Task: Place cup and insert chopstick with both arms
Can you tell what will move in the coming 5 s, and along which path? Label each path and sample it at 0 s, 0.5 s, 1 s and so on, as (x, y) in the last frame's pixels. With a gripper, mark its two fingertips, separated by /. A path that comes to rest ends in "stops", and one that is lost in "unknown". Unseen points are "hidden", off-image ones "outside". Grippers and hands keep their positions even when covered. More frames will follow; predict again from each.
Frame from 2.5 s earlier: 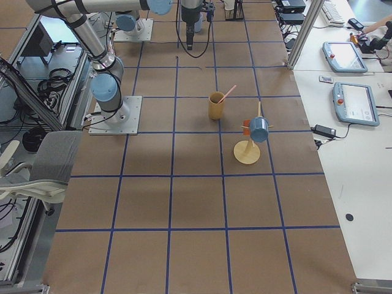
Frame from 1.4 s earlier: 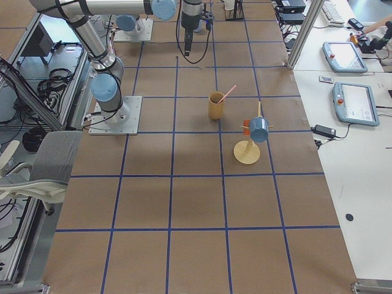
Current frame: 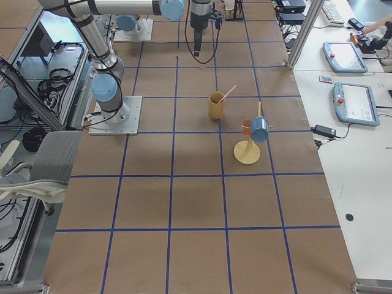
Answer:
pink chopstick: (223, 99) (223, 99) (223, 99) (223, 99) (222, 99) (222, 99) (221, 98) (221, 94) (219, 80) (217, 65) (217, 63)
right gripper: (197, 56)/(197, 53) (215, 68)/(215, 64) (229, 89)/(229, 85) (232, 92)/(231, 87) (234, 94)/(233, 89) (234, 92)/(233, 88) (233, 90)/(233, 87) (233, 84)/(233, 82) (232, 69)/(232, 67) (230, 54)/(230, 52) (230, 52)/(230, 50)
left gripper: outside outside outside outside outside outside outside (198, 9)/(198, 6) (198, 14)/(198, 11) (198, 20)/(198, 17) (200, 24)/(200, 21)

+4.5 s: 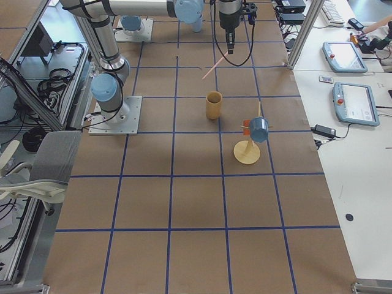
pink chopstick: (217, 64) (217, 63) (216, 62) (216, 61) (216, 62) (216, 62) (216, 61) (218, 53) (219, 46) (222, 39) (223, 38)
light blue cup: (197, 22) (199, 25) (202, 29) (204, 32) (213, 46) (218, 55) (222, 61) stops
right gripper: (230, 53)/(230, 51) (230, 52)/(230, 50) (230, 51)/(230, 49) (230, 50)/(230, 48) (230, 50)/(230, 48) (230, 51)/(230, 48) (230, 50)/(230, 48) (231, 42)/(231, 39) (230, 34)/(230, 31) (230, 26)/(229, 24) (231, 26)/(230, 23)
left gripper: (198, 20)/(198, 18) (200, 24)/(200, 21) (203, 28)/(203, 25) (205, 31)/(205, 29) (215, 45)/(214, 42) (221, 52)/(220, 50) (224, 56)/(223, 53) (217, 32)/(217, 28) outside outside outside

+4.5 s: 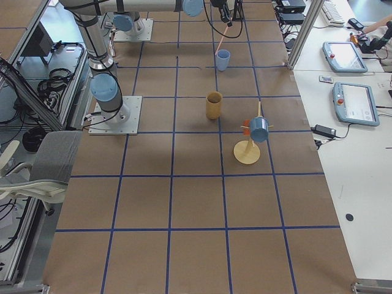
pink chopstick: (222, 39) (223, 38) (225, 38) (226, 40) (227, 43) (228, 47) (228, 50) (229, 54) stops
right gripper: (230, 26)/(229, 23) (231, 26)/(230, 23) (232, 26)/(231, 23) (232, 27)/(232, 25) (233, 30)/(233, 27) (228, 36)/(228, 33) (221, 42)/(221, 39) (214, 49)/(214, 46) (210, 53)/(210, 49) (208, 55)/(208, 51) (206, 57)/(206, 53)

